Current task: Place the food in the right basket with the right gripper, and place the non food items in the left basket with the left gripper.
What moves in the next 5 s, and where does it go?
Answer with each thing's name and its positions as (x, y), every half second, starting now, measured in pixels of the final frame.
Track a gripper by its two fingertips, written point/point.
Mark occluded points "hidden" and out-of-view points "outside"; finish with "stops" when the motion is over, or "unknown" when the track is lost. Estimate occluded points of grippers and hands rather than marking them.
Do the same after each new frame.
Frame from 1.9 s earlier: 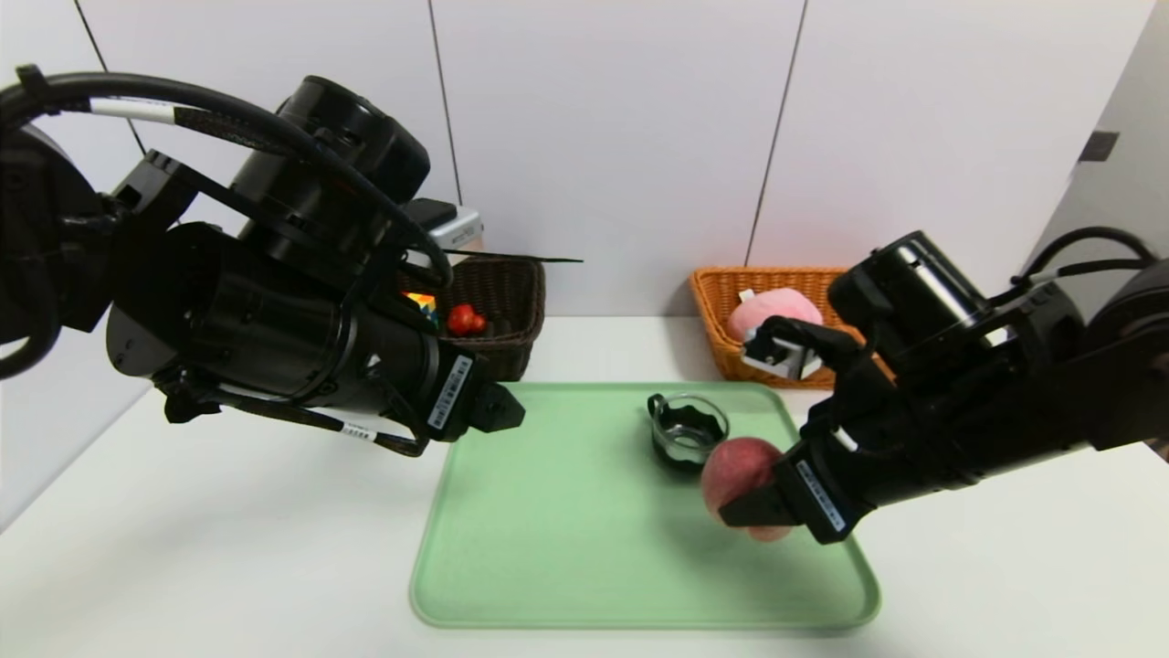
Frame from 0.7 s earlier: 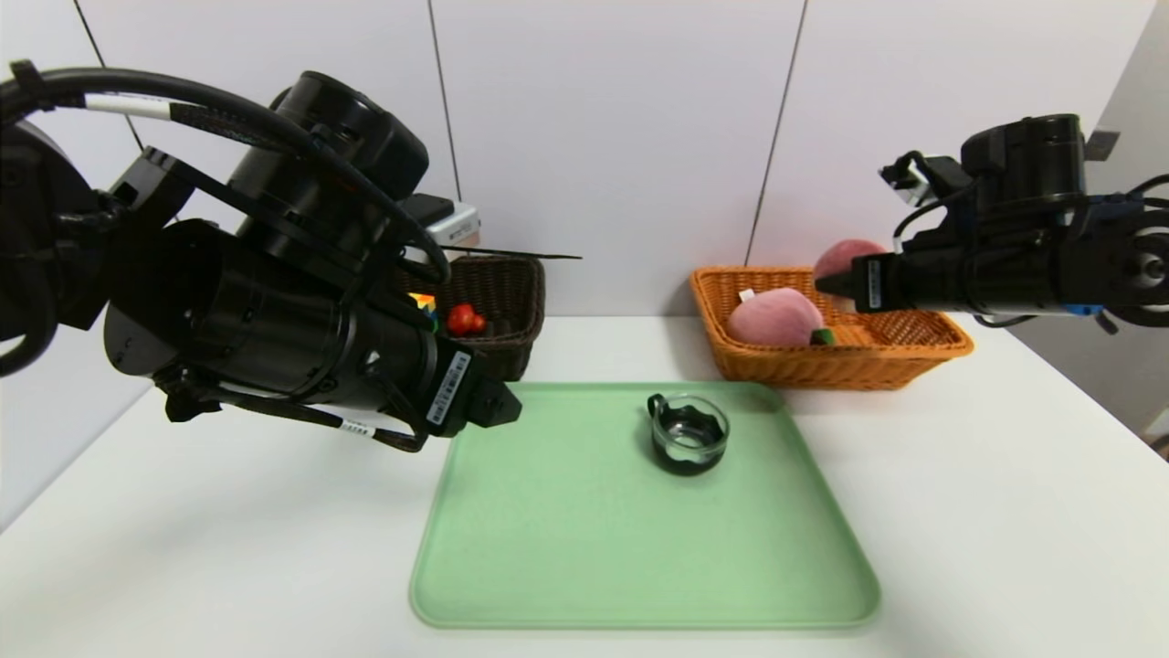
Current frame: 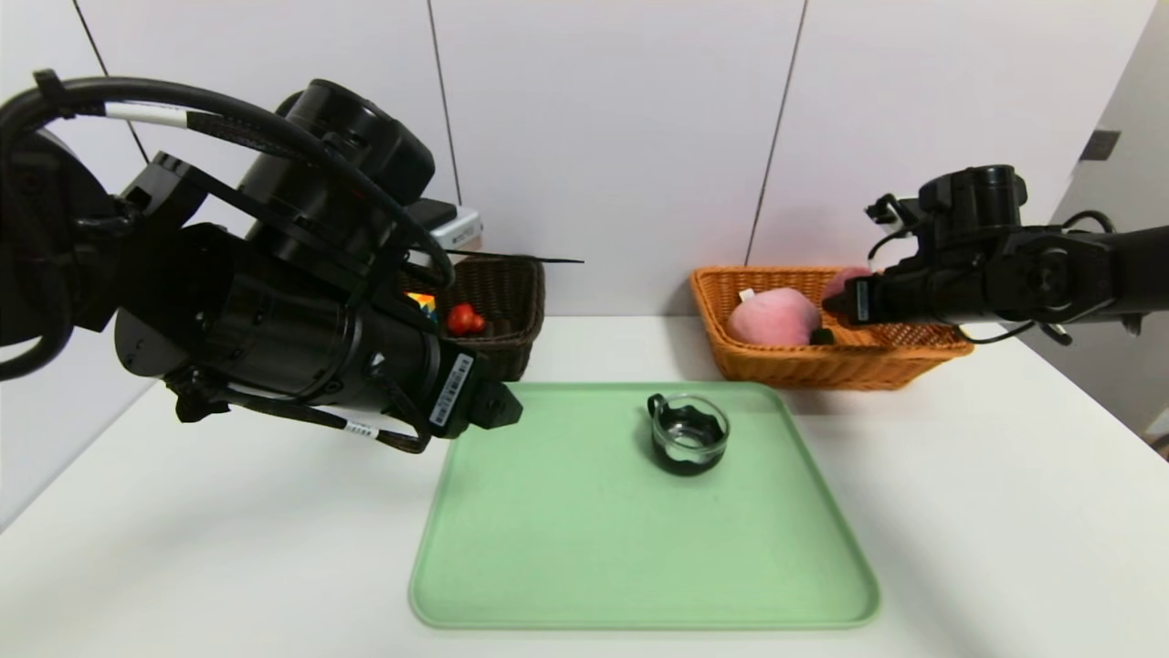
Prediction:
peach: (855, 296) (866, 331) stops
robot's left gripper: (418, 368)/(515, 407) (418, 369)/(515, 408) (415, 364)/(513, 403) (449, 351)/(549, 384) (535, 369)/(635, 400) (596, 383)/(693, 397) (602, 407)/(693, 421) (599, 415)/(688, 430) (594, 419)/(680, 434) (595, 421)/(681, 437) (615, 423)/(660, 431)
robot's right gripper: (836, 306)/(881, 303) (828, 311)/(888, 306) (842, 293)/(914, 288) (899, 270)/(988, 267) (969, 298)/(1069, 301) (993, 326)/(1097, 330) (1000, 333)/(1102, 335) (1002, 388)/(1078, 379) (1003, 419)/(1077, 404) stops

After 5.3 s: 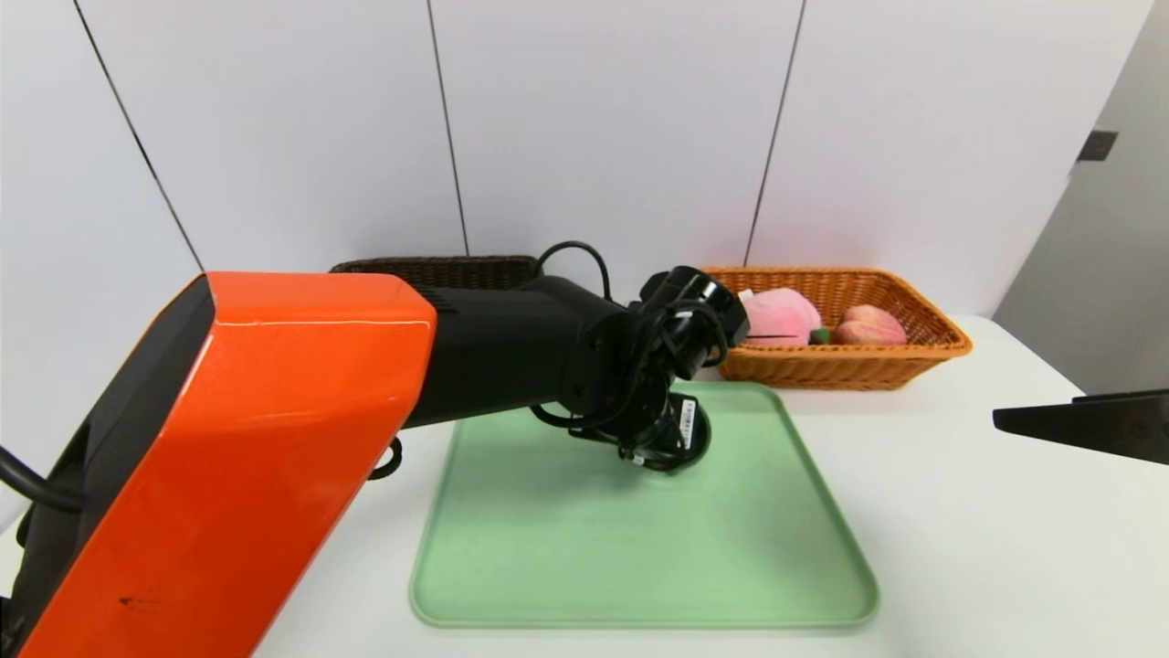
glass cup with black handle: (670, 433) (669, 402) (588, 322) (522, 285) (494, 293) (490, 322) (485, 330) stops
robot's left gripper: (636, 425)/(640, 425) (632, 387)/(636, 388) (563, 300)/(567, 300) (465, 266)/(469, 266) (463, 286)/(466, 286) (452, 299)/(477, 297) (425, 286)/(484, 281) (347, 265)/(435, 255) (178, 369)/(306, 360) (9, 516)/(163, 502) outside/(52, 603)
robot's right gripper: (1006, 423)/(1079, 407) (1007, 421)/(1080, 405) (1007, 426)/(1077, 406) (1007, 430)/(1077, 410) (1012, 439)/(1082, 418) (1012, 439)/(1082, 417) (1012, 437)/(1082, 415) (1029, 431)/(1099, 408) (1093, 482)/(1166, 440) outside outside

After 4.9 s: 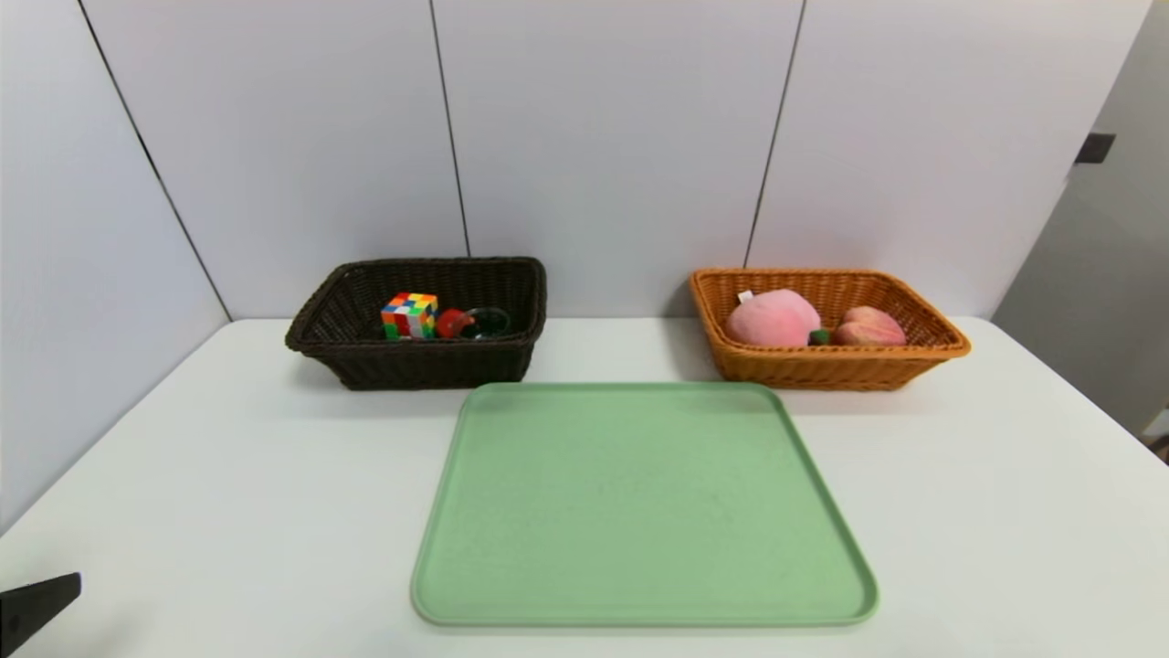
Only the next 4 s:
robot's left gripper: outside/(73, 577) outside outside outside outside/(44, 652) outside/(71, 655) outside stops

